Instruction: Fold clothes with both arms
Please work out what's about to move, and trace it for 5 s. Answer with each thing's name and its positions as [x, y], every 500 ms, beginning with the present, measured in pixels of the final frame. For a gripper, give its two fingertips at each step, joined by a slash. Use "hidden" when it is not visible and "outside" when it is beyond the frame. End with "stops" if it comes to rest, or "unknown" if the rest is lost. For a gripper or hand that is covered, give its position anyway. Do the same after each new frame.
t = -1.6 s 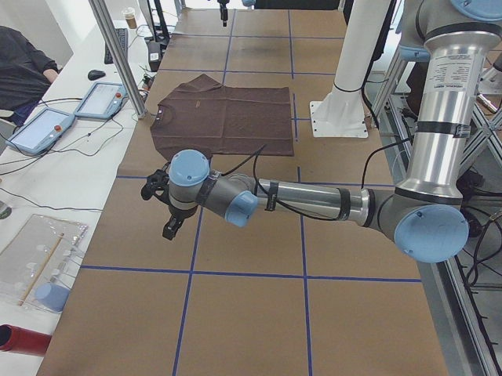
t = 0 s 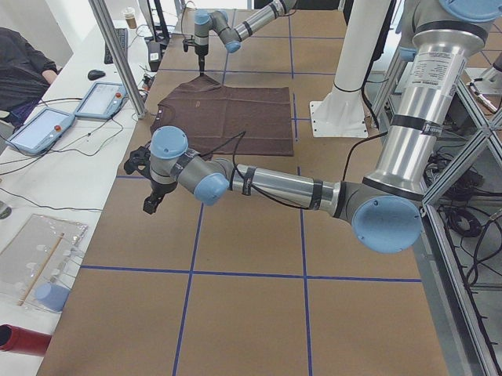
robot's left gripper: [153, 210]/[169, 189] [152, 209]/[168, 188] [152, 208]/[167, 188] [151, 208]/[167, 187] [151, 208]/[166, 187] [149, 207]/[165, 186] [151, 189]/[163, 170] [166, 171]/[171, 153] [175, 168]/[178, 152] [179, 172]/[182, 156] [180, 177]/[183, 161]
robot's right gripper: [202, 76]/[202, 68] [203, 78]/[203, 72] [202, 77]/[202, 75] [197, 75]/[196, 75] [194, 89]/[194, 89] [194, 98]/[194, 98] [196, 94]/[196, 87] [208, 72]/[209, 65] [210, 68]/[212, 62] stops

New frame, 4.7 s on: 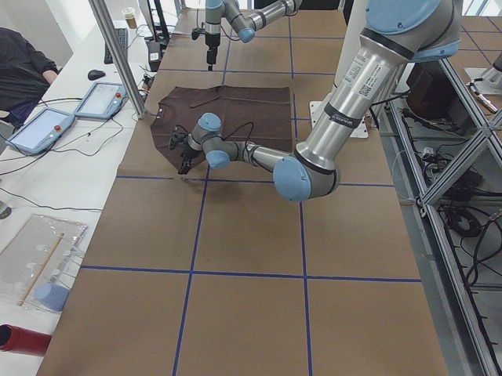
robot's left gripper: [180, 173]/[182, 158] [180, 177]/[183, 162] [180, 176]/[182, 165] [180, 173]/[181, 167] [181, 162]/[181, 161] [177, 134]/[177, 134] [183, 123]/[183, 123] [184, 122]/[184, 121] [190, 121]/[191, 109] [200, 129]/[205, 115] [204, 130]/[210, 116]
robot's right gripper: [211, 71]/[214, 65] [211, 69]/[215, 63] [211, 68]/[214, 62] [210, 67]/[213, 60] [210, 66]/[213, 60] [213, 63]/[213, 57] [213, 62]/[213, 56] [213, 62]/[214, 56] [223, 63]/[224, 57] [254, 76]/[254, 69] [278, 91]/[278, 84]

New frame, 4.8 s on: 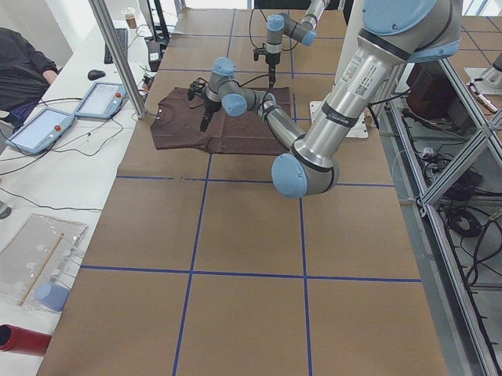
robot's left gripper: [203, 131]/[209, 117] [205, 127]/[211, 113] [205, 126]/[212, 112] [204, 127]/[210, 113] [204, 128]/[210, 114] [230, 141]/[230, 124] [274, 150]/[267, 135] [290, 155]/[283, 141] [293, 158]/[286, 146] [293, 159]/[287, 149] [290, 155]/[289, 154]
robot's right gripper: [271, 88]/[271, 80] [282, 92]/[283, 84] [283, 91]/[284, 85] [286, 91]/[286, 90] [287, 89]/[287, 88] [286, 85]/[286, 85] [285, 80]/[285, 80] stops

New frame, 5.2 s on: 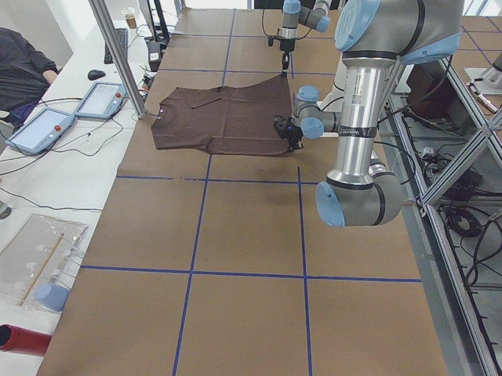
dark brown T-shirt: [225, 118] [235, 115] [250, 111] [247, 111] [239, 113] [230, 115] [227, 115] [224, 114] stops
robot's left gripper: [290, 152]/[289, 152] [295, 133]/[295, 133] [314, 116]/[314, 116] [312, 111]/[312, 110] [270, 110]/[270, 110] [226, 121]/[226, 121] [207, 134]/[206, 134] [202, 139]/[202, 138] [198, 132]/[198, 132] [196, 135]/[196, 130] [194, 137]/[193, 122]
robot's right gripper: [284, 77]/[284, 77] [291, 68]/[291, 68] [308, 57]/[307, 57] [290, 56]/[290, 56] [256, 56]/[256, 56] [228, 61]/[228, 61] [213, 66]/[213, 66] [205, 68]/[205, 68] [200, 70]/[200, 70] [202, 73]/[204, 70] [215, 74]/[218, 69]

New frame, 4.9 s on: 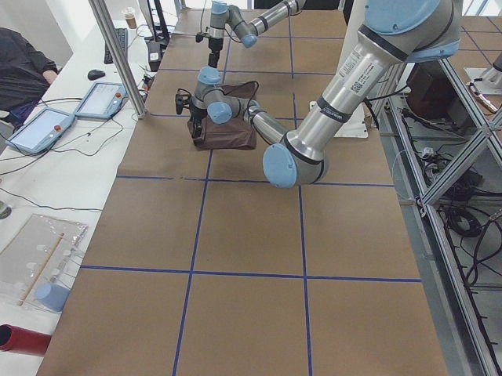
dark brown T-shirt: [224, 117] [224, 117] [224, 117] [225, 116] [237, 110] [257, 102] [275, 95] stops
robot's left gripper: [194, 137]/[193, 123] [194, 133]/[193, 118] [194, 133]/[193, 117] [194, 132]/[193, 116] [195, 131]/[193, 115] [198, 130]/[196, 114] [222, 132]/[218, 116] [266, 133]/[257, 121] [279, 132]/[271, 123] stops
robot's right gripper: [212, 74]/[215, 69] [240, 78]/[242, 73] [250, 86]/[252, 81] [250, 84]/[250, 84] [274, 80]/[274, 80] [312, 72]/[312, 72] [307, 73]/[304, 70] [282, 66]/[281, 63] [278, 66]/[277, 64] stops

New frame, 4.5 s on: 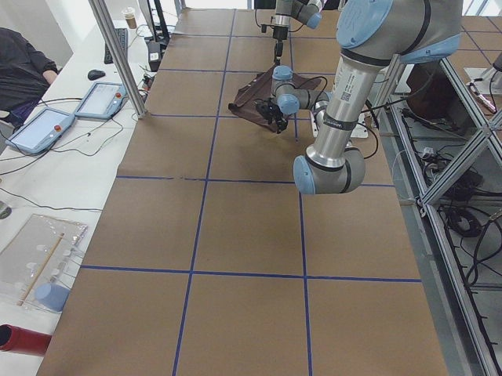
dark brown T-shirt: [274, 97] [274, 97] [274, 97] [273, 97] [269, 101] [256, 110] [247, 113] [237, 116] [233, 118] stops
robot's left gripper: [278, 133]/[270, 124] [277, 134]/[269, 126] [275, 134]/[270, 128] [272, 132]/[272, 131] [264, 132]/[264, 131] [231, 140]/[231, 140] [201, 136]/[201, 135] [184, 129]/[184, 129] [178, 130]/[177, 122] [181, 131]/[180, 116] [198, 132]/[197, 116]
robot's right gripper: [277, 66]/[276, 64] [277, 66]/[275, 63] [277, 65]/[275, 63] [276, 65]/[275, 63] [276, 65]/[275, 62] [275, 64]/[274, 62] [274, 64]/[273, 62] [274, 63]/[273, 61] [271, 66]/[270, 63] [263, 78]/[262, 72] [270, 101]/[268, 90]

